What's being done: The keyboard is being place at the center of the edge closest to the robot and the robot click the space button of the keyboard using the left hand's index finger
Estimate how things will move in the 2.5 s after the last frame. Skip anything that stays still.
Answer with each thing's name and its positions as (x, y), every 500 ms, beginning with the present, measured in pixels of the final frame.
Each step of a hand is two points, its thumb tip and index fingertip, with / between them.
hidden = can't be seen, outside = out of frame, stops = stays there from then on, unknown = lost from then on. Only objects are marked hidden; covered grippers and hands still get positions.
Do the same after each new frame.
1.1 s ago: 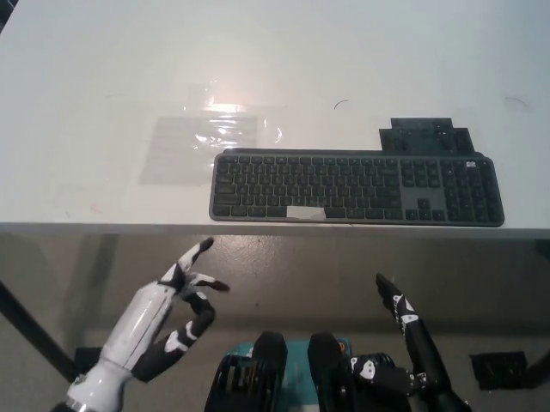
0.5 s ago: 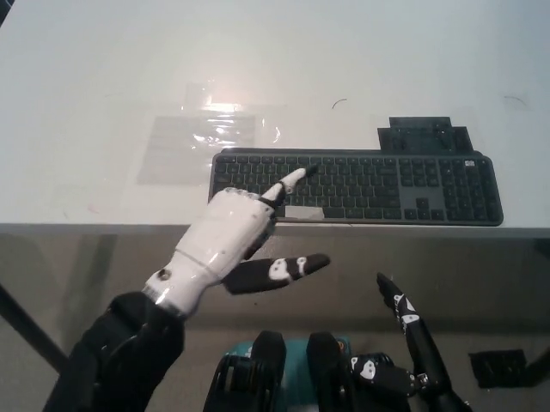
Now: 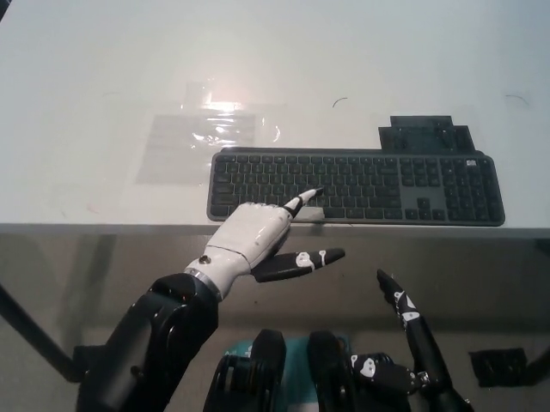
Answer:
left robot hand: (343, 252)/(324, 190) (329, 256)/(305, 207) (336, 264)/(312, 210) (358, 293)/(339, 223) (321, 311)/(316, 215) (247, 330)/(252, 263)

